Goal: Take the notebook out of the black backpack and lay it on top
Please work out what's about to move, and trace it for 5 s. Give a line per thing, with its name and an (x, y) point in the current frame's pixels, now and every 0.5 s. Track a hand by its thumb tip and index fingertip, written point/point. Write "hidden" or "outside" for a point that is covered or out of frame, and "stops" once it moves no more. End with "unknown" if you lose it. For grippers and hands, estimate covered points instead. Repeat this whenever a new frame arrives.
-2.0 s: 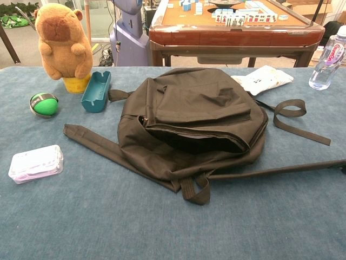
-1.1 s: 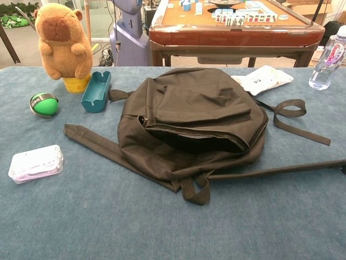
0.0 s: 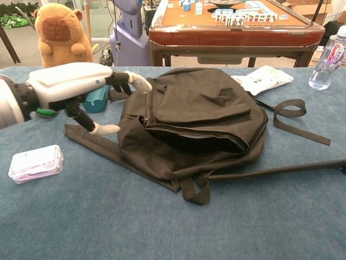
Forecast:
black backpack: (192, 125) (192, 125) (192, 125) (192, 124) (192, 122) (191, 117) (189, 117) (188, 118) (188, 117) (187, 115) (184, 113)
white notebook with yellow spine: (195, 115) (195, 115) (195, 115) (195, 115) (195, 115) (195, 115) (195, 115) (195, 115) (195, 115) (190, 115) (186, 113)
left robot hand: (119, 129)/(150, 90) (159, 140)/(190, 104) (182, 143)/(202, 119) (187, 119)/(197, 111) (175, 80)/(182, 71) (159, 63)/(166, 53) (148, 64)/(153, 54) (143, 68)/(148, 59) (142, 67)/(146, 57) (144, 62)/(147, 52) (140, 60)/(144, 50)
right robot hand: outside outside outside outside outside outside (260, 139)/(247, 123) (233, 139)/(223, 123) (222, 142)/(215, 126) (215, 143)/(208, 125) (206, 142)/(198, 121)

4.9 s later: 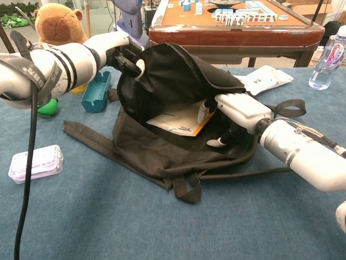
black backpack: (184, 114) (183, 112) (183, 112) (182, 111) (182, 110) (183, 108) (184, 108) (184, 109) (185, 122) stops
white notebook with yellow spine: (186, 113) (185, 113) (185, 113) (184, 112) (183, 109) (187, 106) (201, 101) (241, 65) (310, 14) (285, 29) (242, 80)
left robot hand: (141, 61)/(144, 51) (140, 57)/(143, 48) (138, 57)/(141, 48) (137, 57)/(140, 48) (136, 57)/(140, 48) (134, 55)/(138, 46) (138, 53)/(142, 43) (143, 54)/(148, 43) (143, 86)/(152, 75) (141, 125)/(161, 87) (109, 114)/(126, 77)
right robot hand: (208, 142)/(200, 122) (199, 139)/(191, 118) (192, 138)/(186, 120) (189, 135)/(184, 119) (188, 122)/(188, 114) (198, 110)/(199, 104) (223, 91)/(223, 83) (283, 34)/(285, 16) outside outside (236, 83)/(235, 75)

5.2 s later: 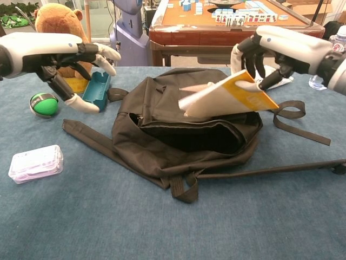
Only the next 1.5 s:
white notebook with yellow spine: (228, 97) (235, 120) stops
left robot hand: (98, 110)/(115, 74) (77, 110)/(94, 73) (30, 104)/(45, 65) outside
right robot hand: (236, 83)/(235, 75) (279, 102)/(244, 44) outside outside

